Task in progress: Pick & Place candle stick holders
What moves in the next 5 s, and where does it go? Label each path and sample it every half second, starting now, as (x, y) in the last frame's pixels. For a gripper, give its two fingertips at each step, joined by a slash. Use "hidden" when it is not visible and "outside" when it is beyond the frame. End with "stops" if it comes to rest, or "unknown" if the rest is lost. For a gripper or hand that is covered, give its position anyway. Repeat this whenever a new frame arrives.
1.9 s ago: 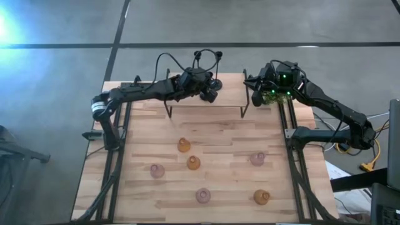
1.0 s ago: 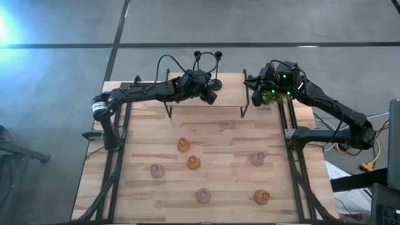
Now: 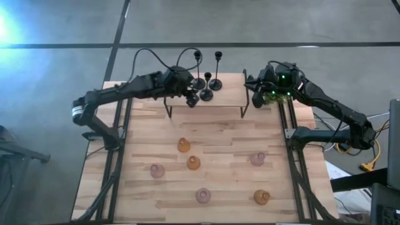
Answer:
pink glass holder: (258, 159) (258, 159) (258, 159) (258, 159) (258, 159) (258, 159) (258, 159) (258, 159) (258, 159) (258, 159) (252, 151)
robot's left gripper: (191, 84)/(197, 90) (173, 99)/(177, 106) (159, 114)/(161, 119) (164, 130)/(164, 130) (163, 132)/(163, 132) (168, 128)/(168, 128) stops
robot's right gripper: (244, 85)/(245, 84) (250, 93)/(251, 91) (267, 101)/(267, 101) (262, 117)/(262, 117) (257, 144)/(257, 144) (269, 153)/(269, 153) (268, 155)/(273, 154) (261, 154)/(268, 153) (261, 156)/(266, 155) (262, 157)/(263, 157) (258, 154)/(258, 154)

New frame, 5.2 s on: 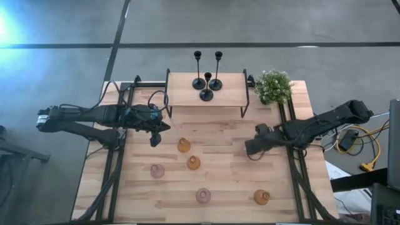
pink glass holder: (250, 148) (232, 141) (215, 133) (209, 131) (206, 129) (205, 128) (205, 128) (205, 128) (201, 124) (190, 104) (179, 79)
robot's left gripper: (169, 127)/(170, 127) (170, 126)/(170, 127) (175, 125)/(175, 126) (191, 124)/(192, 132) (204, 124)/(204, 134) (210, 123)/(211, 133) (211, 125)/(211, 132) (211, 126)/(211, 132) (207, 122)/(207, 128) (191, 99)/(194, 104) (177, 70)/(181, 73)
robot's right gripper: (252, 148)/(253, 148) (242, 137)/(242, 137) (220, 132)/(220, 131) (214, 123)/(214, 123) (213, 125)/(213, 124) (211, 126)/(211, 126) (210, 127)/(211, 127) (210, 128)/(211, 126) (215, 126)/(216, 121) (239, 121)/(241, 117) (249, 119)/(252, 117)

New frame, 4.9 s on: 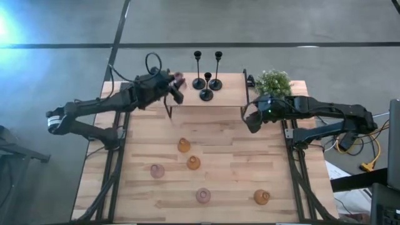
pink glass holder: (179, 81) (179, 72) (179, 72) (176, 74) stops
robot's left gripper: (179, 74)/(183, 78) (179, 66)/(183, 69) (179, 66)/(183, 68) (174, 68)/(178, 70) (174, 68)/(178, 70) (175, 69)/(180, 72) (175, 69)/(180, 72) (174, 69)/(180, 72) (172, 68)/(180, 72) (168, 69)/(176, 74) (165, 75)/(172, 80)

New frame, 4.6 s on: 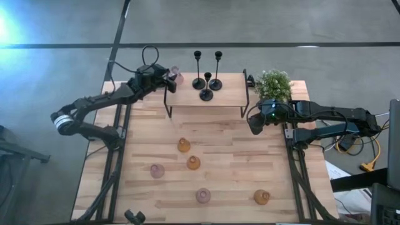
amber glass holder: (184, 145) (184, 145) (184, 145) (184, 145) (184, 145) (184, 145) (184, 145) (184, 145) (184, 145) (184, 144) (184, 131)
robot's left gripper: (168, 70)/(176, 75) (165, 77)/(171, 83) (165, 86)/(167, 94) (171, 107)/(171, 116) (166, 124)/(168, 133) (174, 135)/(175, 143) (178, 138)/(179, 147) (183, 140)/(184, 148) (187, 140)/(188, 149) (188, 141)/(188, 146) (188, 127)/(190, 132)
robot's right gripper: (249, 119)/(251, 118) (249, 119)/(250, 118) (250, 119)/(250, 119) (258, 118)/(258, 118) (260, 120)/(260, 120) (260, 119)/(260, 119) (260, 119)/(260, 119) (260, 119)/(260, 119) (260, 118)/(260, 118) stops

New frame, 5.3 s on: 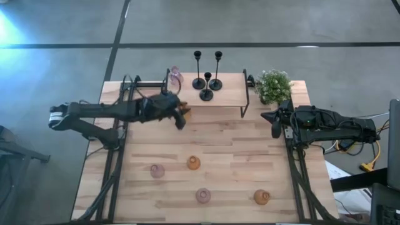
amber glass holder: (184, 112) (181, 91) stops
robot's left gripper: (186, 103)/(190, 108) (181, 84)/(186, 87) (182, 81)/(187, 83) (181, 80)/(186, 82) (181, 79)/(186, 81) (182, 79)/(187, 81) (180, 77)/(187, 80) (181, 77)/(188, 79) (180, 75)/(191, 80) (185, 68)/(195, 74) (165, 85)/(168, 91)

